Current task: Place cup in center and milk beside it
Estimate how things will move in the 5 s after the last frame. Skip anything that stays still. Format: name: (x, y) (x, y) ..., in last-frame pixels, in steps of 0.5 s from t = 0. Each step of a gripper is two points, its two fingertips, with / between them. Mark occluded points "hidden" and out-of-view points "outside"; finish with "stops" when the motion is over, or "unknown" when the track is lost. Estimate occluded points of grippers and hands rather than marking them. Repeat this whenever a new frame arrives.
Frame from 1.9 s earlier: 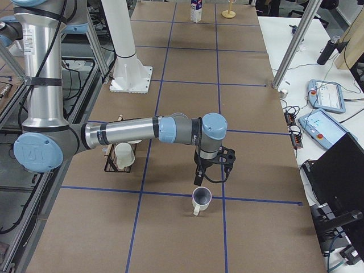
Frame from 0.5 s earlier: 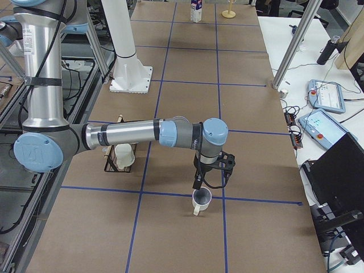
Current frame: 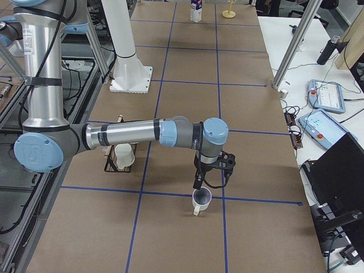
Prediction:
white mug with grey interior: (201, 200) (201, 200) (201, 200) (201, 200) (201, 200) (201, 200) (201, 200) (201, 200) (201, 200) (207, 195) (218, 186)
left gripper: (196, 189)/(198, 185) (198, 188)/(200, 184) (198, 188)/(200, 184) (198, 189)/(199, 185) (200, 198)/(201, 193) (203, 209)/(204, 204) (206, 220)/(206, 214) (205, 220)/(205, 214) (204, 219)/(204, 213) (210, 214)/(211, 208) (222, 206)/(222, 201)

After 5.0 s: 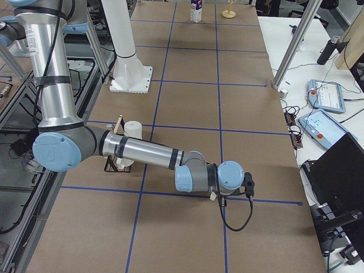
white mug with grey interior: (218, 185) (226, 150) (234, 115) (236, 87) (224, 77) (221, 79) (220, 81) stops
left gripper: (222, 206)/(222, 201) (230, 164)/(230, 160) (237, 122)/(238, 119) (239, 90)/(240, 87) (227, 79)/(227, 77) (223, 80)/(224, 78) (223, 81)/(224, 78) (225, 80)/(226, 78) (230, 88)/(232, 85) (237, 104)/(238, 101) (240, 130)/(242, 127)

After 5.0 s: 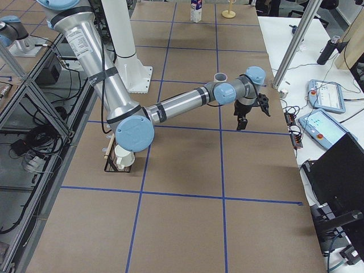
blue and white milk carton: (196, 11) (196, 11) (196, 11) (196, 11) (196, 11) (197, 10) (206, 7) (214, 4) (222, 17) (224, 36) (223, 53)
left gripper: (240, 130)/(242, 127) (238, 135)/(240, 132) (237, 140)/(239, 137) (237, 140)/(238, 137) (237, 140)/(238, 137) (237, 139)/(238, 136) (236, 139)/(238, 136) (236, 139)/(238, 136) (233, 139)/(235, 137) (230, 141)/(232, 138) (230, 142)/(231, 139)
right gripper: outside outside outside outside outside outside outside outside (229, 14)/(229, 11) (229, 25)/(229, 22) (228, 44)/(228, 40)

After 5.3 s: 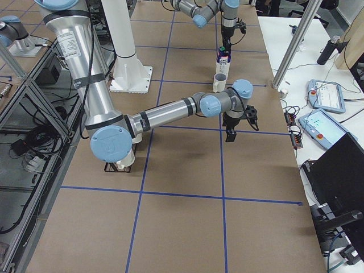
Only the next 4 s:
left gripper: (229, 142)/(231, 139) (229, 142)/(231, 139) (229, 143)/(231, 140) (229, 152)/(230, 149) (228, 162)/(230, 158) (227, 172)/(228, 168) (216, 184)/(217, 180) (207, 194)/(208, 190) (202, 196)/(203, 192)

